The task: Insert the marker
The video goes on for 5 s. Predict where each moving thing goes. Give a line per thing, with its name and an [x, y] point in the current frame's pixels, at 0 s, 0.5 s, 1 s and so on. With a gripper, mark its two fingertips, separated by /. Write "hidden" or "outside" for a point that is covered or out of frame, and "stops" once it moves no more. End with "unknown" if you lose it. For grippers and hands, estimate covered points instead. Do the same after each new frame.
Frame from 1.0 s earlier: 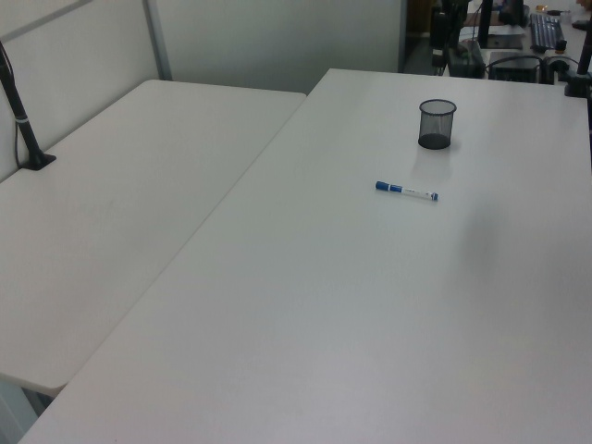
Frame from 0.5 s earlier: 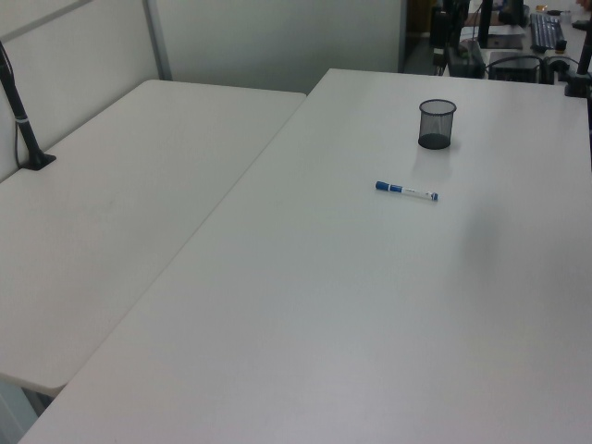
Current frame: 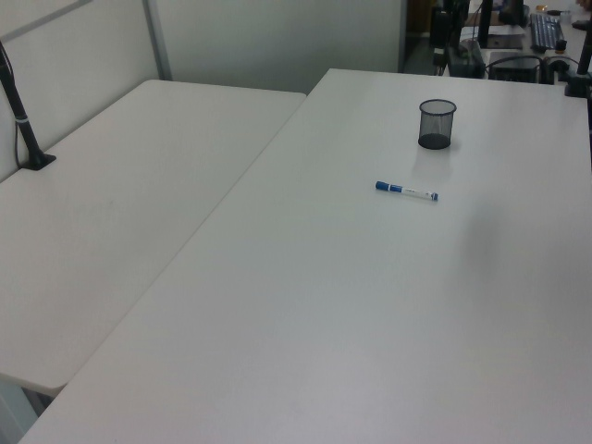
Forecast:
blue and white marker: [407, 191] [407, 191] [407, 191] [407, 191] [407, 191] [407, 191] [404, 183] [407, 128] [429, 69] [432, 79] [430, 97]
gripper: [452, 47]/[438, 64] [444, 65]/[439, 85] [420, 100]/[414, 120] [401, 145]/[391, 160] [392, 165]/[381, 180] [387, 177]/[377, 190] [381, 186]/[378, 189] [382, 112]/[378, 115] [411, 49]/[407, 52] [415, 59]/[411, 61] [414, 79]/[410, 82]

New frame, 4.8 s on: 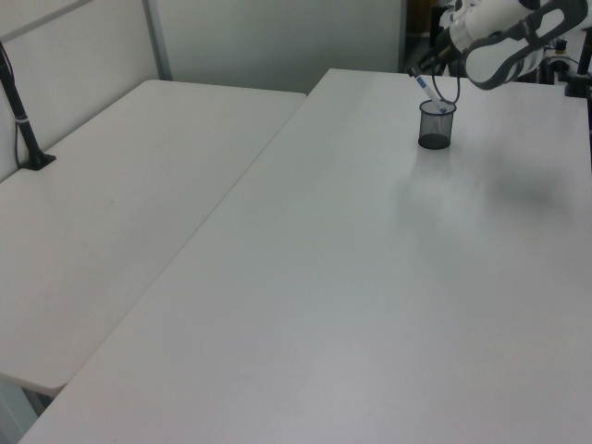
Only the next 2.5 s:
blue and white marker: [429, 91] [431, 109] [432, 116] stops
gripper: [414, 70]/[410, 73] [417, 87]/[412, 91] [427, 63]/[406, 75] [433, 38]/[411, 48] [444, 51]/[423, 62] [445, 58]/[426, 73]

